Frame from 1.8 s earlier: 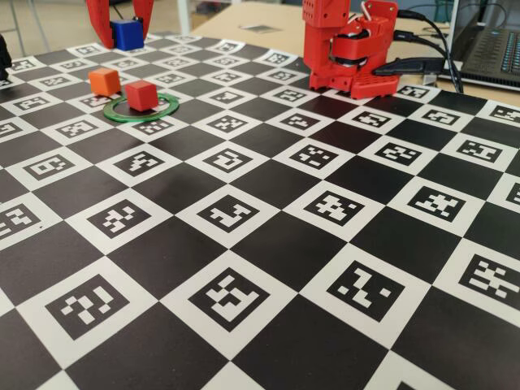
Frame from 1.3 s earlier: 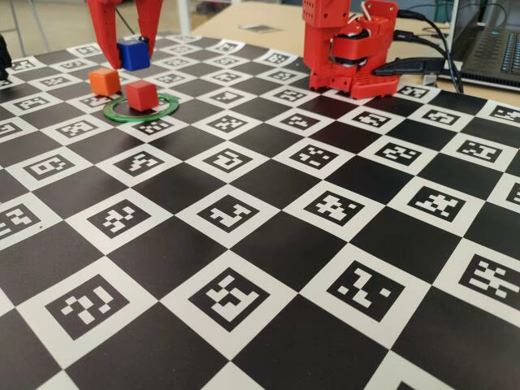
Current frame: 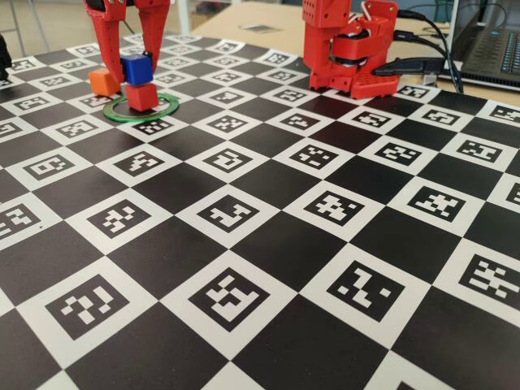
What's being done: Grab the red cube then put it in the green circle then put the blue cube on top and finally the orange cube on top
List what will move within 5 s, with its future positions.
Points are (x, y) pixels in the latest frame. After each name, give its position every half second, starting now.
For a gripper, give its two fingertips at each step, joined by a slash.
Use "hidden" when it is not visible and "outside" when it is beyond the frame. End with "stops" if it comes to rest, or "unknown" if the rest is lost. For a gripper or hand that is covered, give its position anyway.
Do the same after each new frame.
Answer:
red robot gripper: (120, 82)/(151, 74) (113, 84)/(151, 74) (106, 87)/(152, 75) (100, 79)/(153, 68) (95, 65)/(156, 57) (78, 33)/(147, 34) (58, 33)/(131, 37) (60, 58)/(128, 57) (64, 75)/(129, 68) (64, 87)/(130, 75) (60, 89)/(128, 75)

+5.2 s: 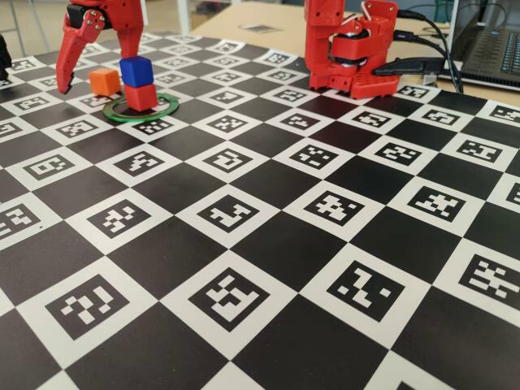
orange cube: (105, 82) (105, 82) (105, 82) (105, 82) (105, 82) (107, 82) (109, 76) (109, 61) (108, 34) (111, 4) (123, 1)
red robot gripper: (63, 93)/(130, 80) (59, 93)/(123, 77) (62, 94)/(118, 78) (65, 96)/(120, 79) (68, 97)/(121, 80) (85, 97)/(122, 81) (101, 91)/(122, 76) (100, 77)/(123, 62) (98, 48)/(123, 37) (98, 16)/(126, 10) (106, 9)/(137, 5)

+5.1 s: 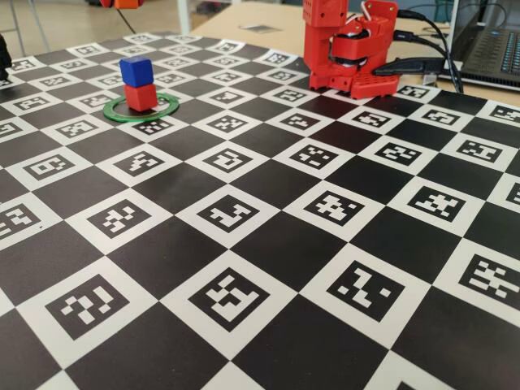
orange cube: (125, 0) (125, 1) (126, 15) (128, 22) (130, 28) (132, 35) (133, 38) (134, 42) stops
red robot gripper: (108, 7)/(140, 4) (108, 14)/(141, 11) (109, 30)/(142, 26) (111, 37)/(144, 32) (114, 44)/(146, 38) (116, 51)/(149, 45) (118, 54)/(150, 48) (120, 58)/(151, 52) (122, 61)/(152, 55) (104, 64)/(153, 56) (91, 48)/(153, 43)

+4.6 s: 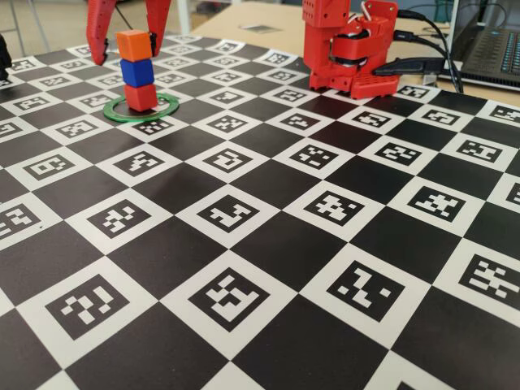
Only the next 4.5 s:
red robot gripper: (100, 65)/(154, 56) (89, 44)/(153, 40) (80, 28)/(153, 27) outside outside (230, 51)/(231, 50) (257, 82)/(255, 80) (284, 112)/(279, 111) (285, 113)/(280, 112) (292, 110)/(284, 111)

